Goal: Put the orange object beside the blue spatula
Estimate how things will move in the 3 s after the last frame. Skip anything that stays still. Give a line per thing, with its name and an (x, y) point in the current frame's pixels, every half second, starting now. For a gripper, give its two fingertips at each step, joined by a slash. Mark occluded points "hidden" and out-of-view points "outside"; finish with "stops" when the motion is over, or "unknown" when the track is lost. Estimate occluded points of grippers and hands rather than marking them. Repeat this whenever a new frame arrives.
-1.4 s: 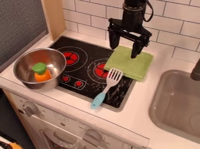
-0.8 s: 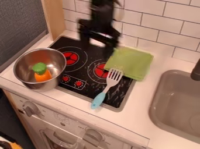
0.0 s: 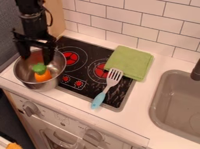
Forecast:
orange toy carrot with green top: (42, 73) (43, 73) (46, 72) (69, 62) (86, 65) (91, 77) (94, 84)
black robot gripper: (25, 58)/(47, 64) (31, 70)/(53, 75) (36, 72)/(52, 76) (59, 62)/(74, 67) (76, 64)/(91, 70) (81, 76)/(98, 83) (84, 81)/(103, 89)

